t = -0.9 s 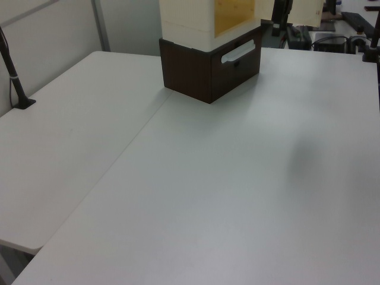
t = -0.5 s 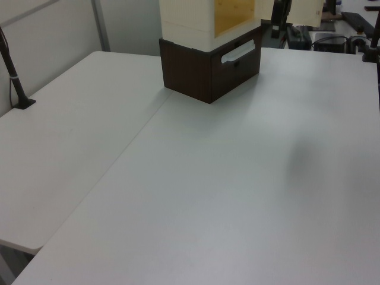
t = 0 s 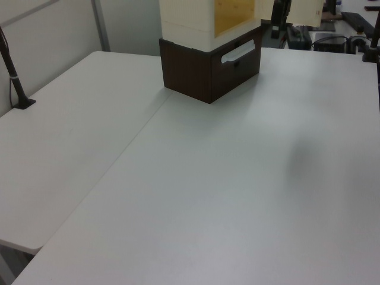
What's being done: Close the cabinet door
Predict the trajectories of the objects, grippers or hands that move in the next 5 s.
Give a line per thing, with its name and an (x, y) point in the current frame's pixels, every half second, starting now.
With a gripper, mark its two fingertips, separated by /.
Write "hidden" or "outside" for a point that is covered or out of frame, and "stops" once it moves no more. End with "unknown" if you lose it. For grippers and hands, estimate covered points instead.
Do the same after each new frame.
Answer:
cream cabinet door: (290, 9) (290, 9) (290, 9) (290, 9) (290, 9) (290, 9) (290, 9) (287, 11) (267, 14) (250, 15) (240, 15)
gripper: (280, 31)/(274, 40) (282, 23)/(276, 32) (289, 4)/(286, 6) outside outside outside outside outside (283, 4)/(282, 4) outside (247, 0)/outside

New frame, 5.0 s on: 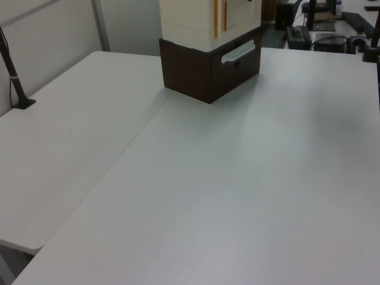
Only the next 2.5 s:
gripper: outside outside (242, 3)/(242, 3) (262, 19)/(262, 19) (293, 21)/(289, 23) (298, 18)/(291, 26)

